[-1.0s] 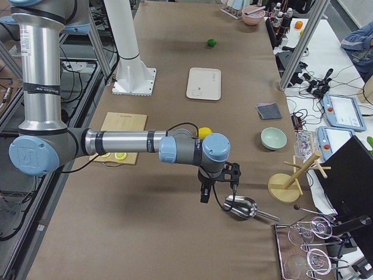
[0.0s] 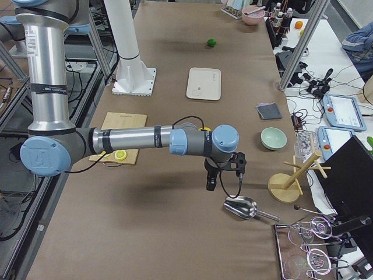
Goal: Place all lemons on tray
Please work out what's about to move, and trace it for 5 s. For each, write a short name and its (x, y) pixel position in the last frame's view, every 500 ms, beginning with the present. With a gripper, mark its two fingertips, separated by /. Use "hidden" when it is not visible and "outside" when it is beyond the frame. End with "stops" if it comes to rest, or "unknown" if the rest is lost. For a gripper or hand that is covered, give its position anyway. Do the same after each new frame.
yellow lemon: (204, 134) (204, 134) (204, 134) (204, 134) (204, 133) (207, 127) (210, 121) (213, 115) (212, 101) (210, 91) (208, 91)
green lime: (212, 43) (212, 43) (212, 43) (212, 43) (212, 43) (212, 43) (212, 43) (212, 42) (213, 40) (213, 42) (211, 52)
left gripper: (210, 190)/(210, 188) (215, 163)/(216, 161) (214, 153)/(214, 147) (212, 145)/(211, 135) (211, 137)/(209, 125) (212, 132)/(210, 120) (213, 127)/(212, 115) (214, 120)/(213, 109) (213, 106)/(211, 96) (212, 95)/(210, 86) (210, 96)/(208, 85)
right gripper: outside outside outside outside (215, 35)/(215, 30) (214, 38)/(214, 33) (213, 42)/(213, 37) (212, 45)/(212, 40) (213, 43)/(213, 38) (213, 44)/(213, 39) (211, 55)/(211, 50)

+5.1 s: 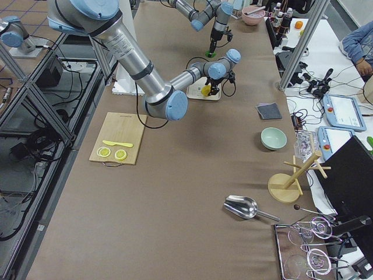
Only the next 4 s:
green lime: (210, 54) (208, 62) (206, 70) (205, 74) stops
left gripper: (209, 96)/(207, 85) (216, 103)/(215, 95) (222, 109)/(222, 106) (223, 122)/(224, 119) (219, 139)/(219, 136) (213, 155)/(214, 153) (208, 172)/(208, 169) (205, 180)/(205, 178) (203, 186)/(203, 184)
right gripper: (210, 57)/(210, 51) (208, 65)/(208, 59) (206, 73)/(206, 67) (209, 72)/(209, 66) (214, 57)/(214, 52) (218, 35)/(218, 31) (222, 13)/(222, 10) outside outside

